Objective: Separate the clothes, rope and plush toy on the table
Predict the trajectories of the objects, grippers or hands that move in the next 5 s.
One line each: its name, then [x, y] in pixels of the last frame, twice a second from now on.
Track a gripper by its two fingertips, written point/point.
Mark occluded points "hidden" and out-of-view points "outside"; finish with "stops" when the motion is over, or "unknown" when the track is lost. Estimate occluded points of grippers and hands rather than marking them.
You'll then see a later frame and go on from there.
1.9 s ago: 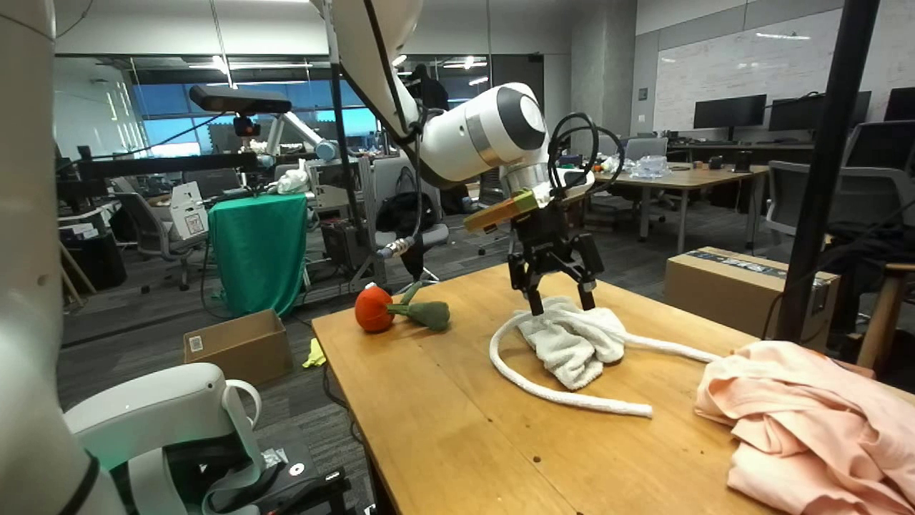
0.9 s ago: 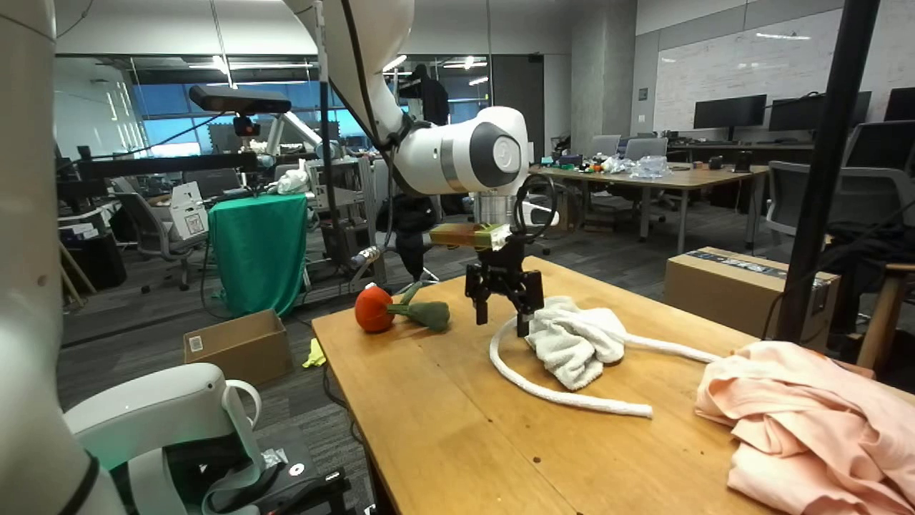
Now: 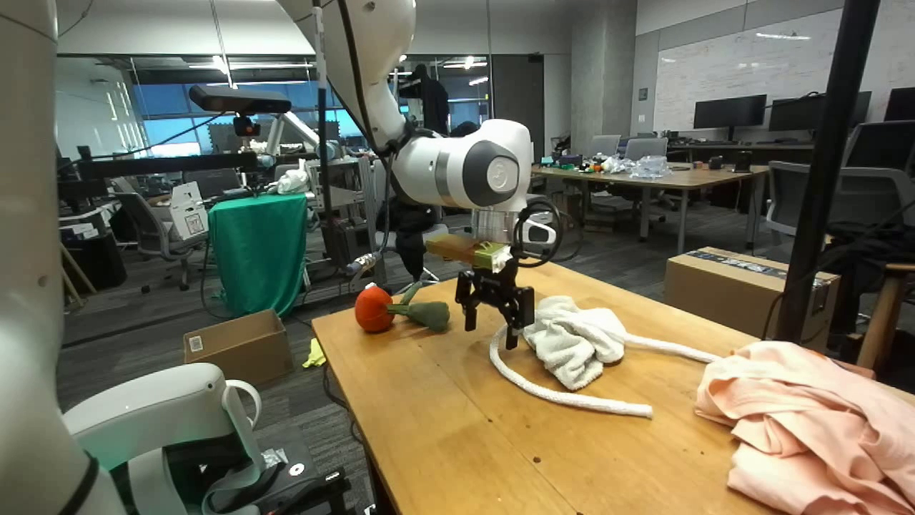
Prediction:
white rope: [589, 366] [589, 366] [589, 366] [589, 366] [588, 367] [582, 366] [576, 360] [570, 354] [560, 336] [545, 298] [532, 262]
gripper: [510, 347]/[472, 331] [512, 353]/[472, 335] [517, 357]/[475, 339] [517, 361]/[478, 345] [503, 355]/[488, 349] [496, 354]/[491, 352] [487, 346]/[482, 344] [489, 315]/[484, 314] [501, 277]/[495, 277] [503, 236]/[497, 236] [520, 179]/[514, 181]

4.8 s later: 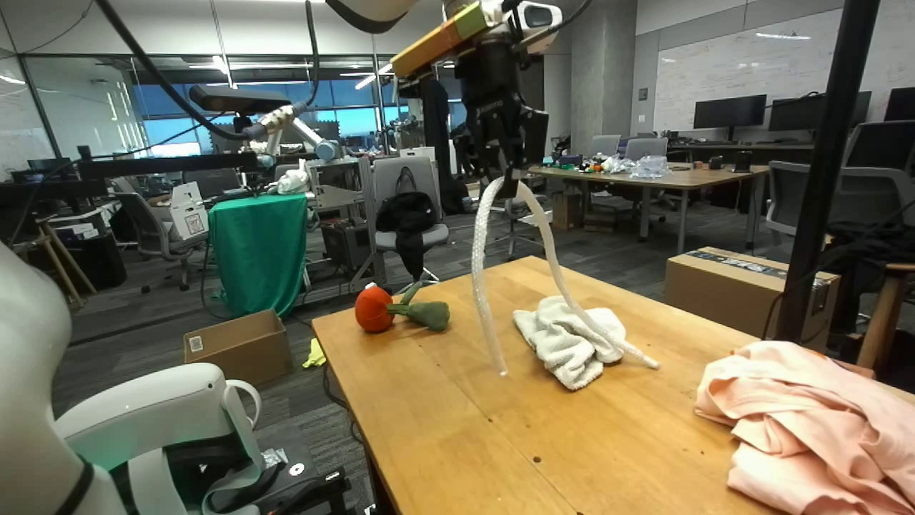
white rope: [535, 273] [529, 246] [523, 218] [487, 187] [450, 171] [422, 198] [394, 226] [385, 248] [389, 265] [393, 282] [413, 340]
gripper: [513, 202]/[507, 203] [527, 150]/[521, 152] [517, 124]/[511, 126] [488, 95]/[483, 99] [461, 70]/[457, 74] [418, 109]/[414, 111] [382, 149]/[378, 149] [386, 173]/[382, 173] [384, 188]/[381, 187] [385, 218]/[382, 214] [411, 269]/[410, 264]

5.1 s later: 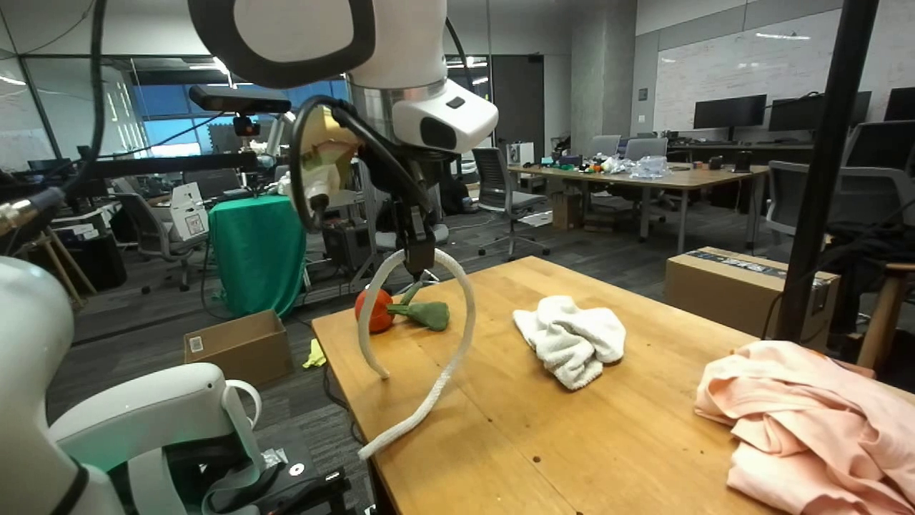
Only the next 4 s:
white rope: [416, 348] [432, 363] [456, 378] [461, 395] [431, 396] [438, 408] stops
gripper: [416, 271]/[415, 267] [442, 309]/[440, 304] [495, 339]/[492, 335] [524, 387]/[521, 383] [483, 407]/[481, 402] [471, 410]/[466, 399] [461, 385]/[450, 358] [436, 279]/[407, 263] [397, 221]/[364, 216]

